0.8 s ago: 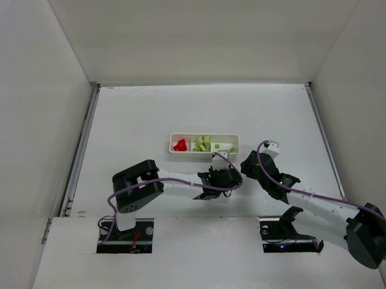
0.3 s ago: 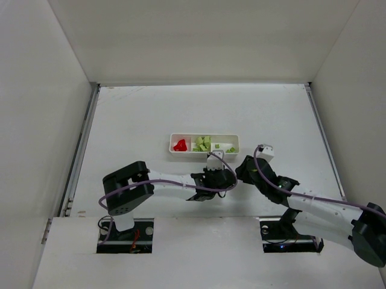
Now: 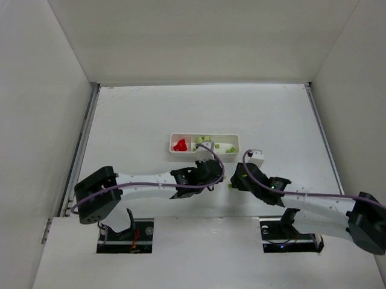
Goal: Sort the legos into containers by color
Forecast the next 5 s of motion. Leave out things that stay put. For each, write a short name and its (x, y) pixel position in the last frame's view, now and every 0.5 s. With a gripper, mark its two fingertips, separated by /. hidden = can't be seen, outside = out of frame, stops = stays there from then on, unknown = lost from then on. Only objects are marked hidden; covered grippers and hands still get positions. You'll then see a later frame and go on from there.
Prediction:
small lime green lego: (230, 186) hidden hidden hidden hidden hidden hidden (217, 150) stops
robot's left gripper: (219, 171)/(223, 170) (211, 144)/(215, 143) (220, 143)/(224, 142) (219, 142)/(226, 142) (201, 148)/(208, 148) (211, 173)/(219, 175) (220, 175)/(229, 178) (222, 175)/(229, 177) (222, 174)/(228, 176) (222, 175)/(228, 177) (225, 176)/(228, 178)
robot's right gripper: (231, 179)/(238, 180) (228, 183)/(234, 183) (229, 183)/(234, 184) (229, 186)/(232, 186) (231, 174)/(233, 174) (227, 144)/(233, 145) (231, 139)/(238, 140) (233, 144)/(241, 145) (234, 144)/(242, 145) (237, 144)/(244, 145) (239, 142)/(246, 143)

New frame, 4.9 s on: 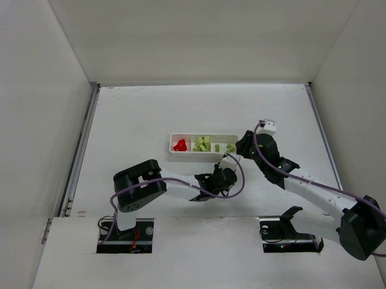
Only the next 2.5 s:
robot's left gripper: (225, 177)/(229, 179) (219, 176)/(222, 177) (221, 143)/(225, 144) (211, 139)/(233, 144) (147, 141)/(168, 133) (119, 167)/(137, 152)
robot's right gripper: (237, 143)/(244, 144) (244, 142)/(251, 144) (248, 144)/(254, 146) (247, 143)/(253, 146) (254, 143)/(258, 145) (254, 140)/(265, 146)

